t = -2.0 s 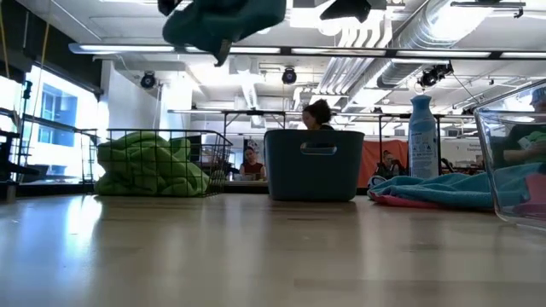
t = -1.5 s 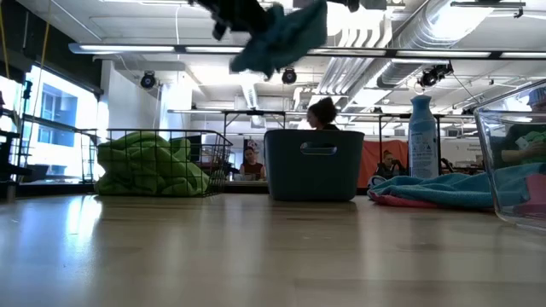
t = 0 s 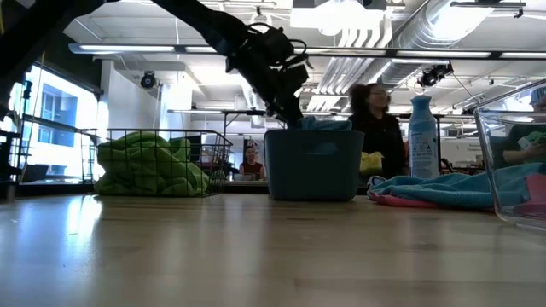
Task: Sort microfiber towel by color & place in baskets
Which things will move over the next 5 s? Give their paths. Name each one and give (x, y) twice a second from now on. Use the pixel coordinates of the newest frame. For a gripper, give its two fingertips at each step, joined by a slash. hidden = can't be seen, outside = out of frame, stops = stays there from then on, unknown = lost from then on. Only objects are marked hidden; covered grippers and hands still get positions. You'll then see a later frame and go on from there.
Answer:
teal microfiber towel: (317, 141) (316, 152) (315, 164) hidden hidden hidden hidden hidden hidden hidden hidden
robot's left gripper: (306, 132)/(306, 132) (313, 137)/(313, 137) (308, 141)/(310, 141) (305, 142)/(311, 142) (296, 124)/(303, 122) (286, 79)/(293, 63) (229, 74)/(230, 54) (74, 53)/(11, 20) outside outside outside
robot's right gripper: outside outside outside outside outside outside outside outside outside/(332, 15) (330, 8)/(339, 26) (330, 7)/(338, 26)

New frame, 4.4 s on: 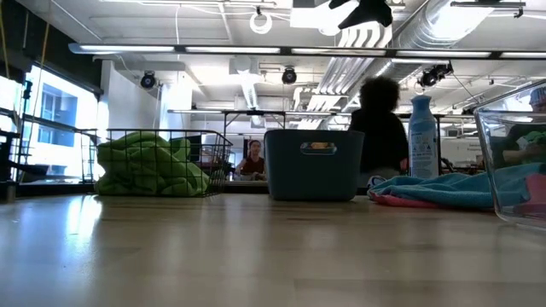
teal microfiber towel: hidden hidden hidden (2, 207) (83, 151) (173, 108) (129, 144) (148, 162) (163, 181) (163, 184) (165, 186)
robot's left gripper: outside outside outside outside outside outside (50, 14)/(50, 14) (182, 88)/(182, 88) (191, 148)/(187, 147) (174, 104)/(163, 80) (169, 154)/(145, 150)

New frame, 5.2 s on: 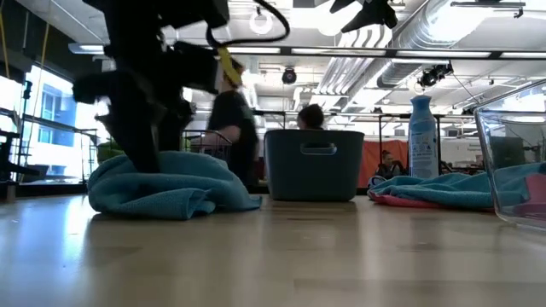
teal microfiber towel: (166, 187) (168, 189) (167, 186) (164, 136) (168, 83) (216, 74) (275, 75) (312, 81) (311, 115) (315, 145) (315, 146)
robot's left gripper: (176, 175)/(156, 182) (173, 203)/(157, 215) (161, 208)/(160, 209) (157, 144)/(157, 144) (156, 71)/(156, 71) (221, 54)/(221, 54) (294, 66)/(294, 66) (309, 82)/(309, 82) (310, 112)/(310, 112) (309, 146)/(309, 146) (310, 145)/(311, 146)
robot's right gripper: (331, 13)/(342, 30) (333, 16)/(344, 32) (333, 16)/(344, 33) (334, 16)/(344, 33) (334, 18)/(346, 34) (330, 13)/(343, 29) (335, 18)/(349, 29) (339, 20)/(351, 31) (339, 19)/(352, 32) stops

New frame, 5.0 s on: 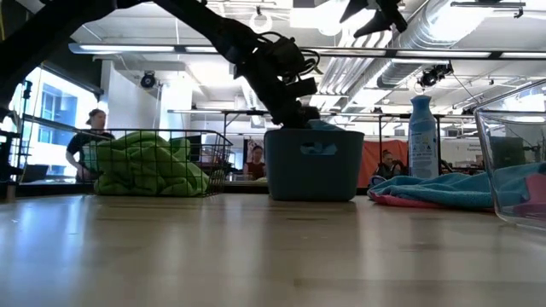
teal microfiber towel: (315, 146) (315, 157) stops
teal microfiber towel: (462, 188) (462, 188) (462, 188) (462, 188) (462, 188) (462, 188) (462, 188) (462, 188) (462, 187) (455, 179) (419, 150)
robot's left gripper: (310, 145)/(311, 146) (305, 145)/(308, 151) (306, 124)/(311, 129) (286, 83)/(294, 74) (261, 35)/(267, 15) (251, 11)/outside (248, 6)/outside stops
robot's right gripper: (340, 22)/(354, 35) (341, 23)/(354, 37) (342, 25)/(356, 38) (364, 72)/(380, 81) (408, 143)/(427, 149) (418, 162)/(440, 167) (422, 183)/(444, 184) (428, 192)/(444, 192) (446, 193)/(446, 193) (439, 160)/(440, 160) (403, 102)/(403, 102)

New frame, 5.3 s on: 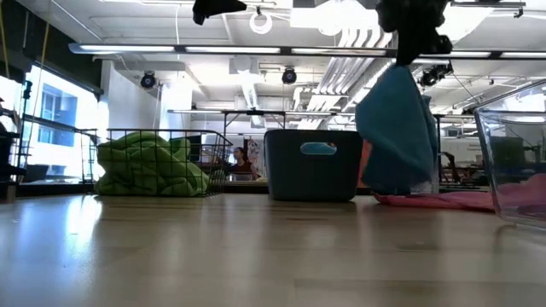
teal microfiber towel: (398, 133) (398, 113) (367, 144) (368, 163) (369, 182) (369, 180) (369, 180) (370, 181) (372, 185) (387, 199) (386, 197)
robot's right gripper: (400, 69)/(400, 69) (374, 33)/(374, 33) (365, 53)/(365, 53) (348, 108)/(348, 108) (336, 141)/(334, 148) (352, 126)/(348, 138) (385, 117)/(368, 131) (343, 126)/(332, 130) (346, 161)/(331, 166) (365, 209)/(345, 203) (360, 222)/(345, 215)

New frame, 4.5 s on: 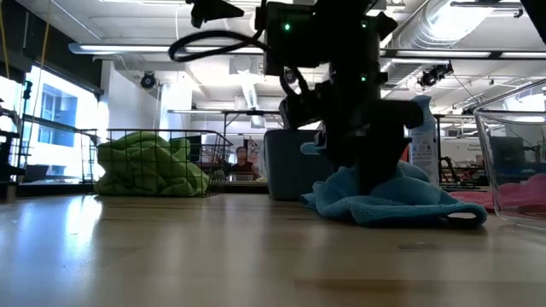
teal microfiber towel: (387, 199) (386, 197) (380, 192) (374, 123) (352, 126) (331, 129) (310, 132) (315, 161) (317, 165) (317, 162) (317, 159)
robot's left gripper: (244, 13)/outside (244, 13)/outside (244, 12)/outside outside outside outside outside outside outside outside outside
robot's right gripper: (365, 209)/(345, 203) (360, 222)/(345, 215) (351, 215)/(350, 215) (346, 108)/(346, 108) (319, 50)/(319, 50) (293, 67)/(293, 67) (299, 124)/(300, 124) (307, 168)/(307, 168) (306, 175)/(307, 175) (308, 157)/(310, 157) (293, 122)/(296, 125)

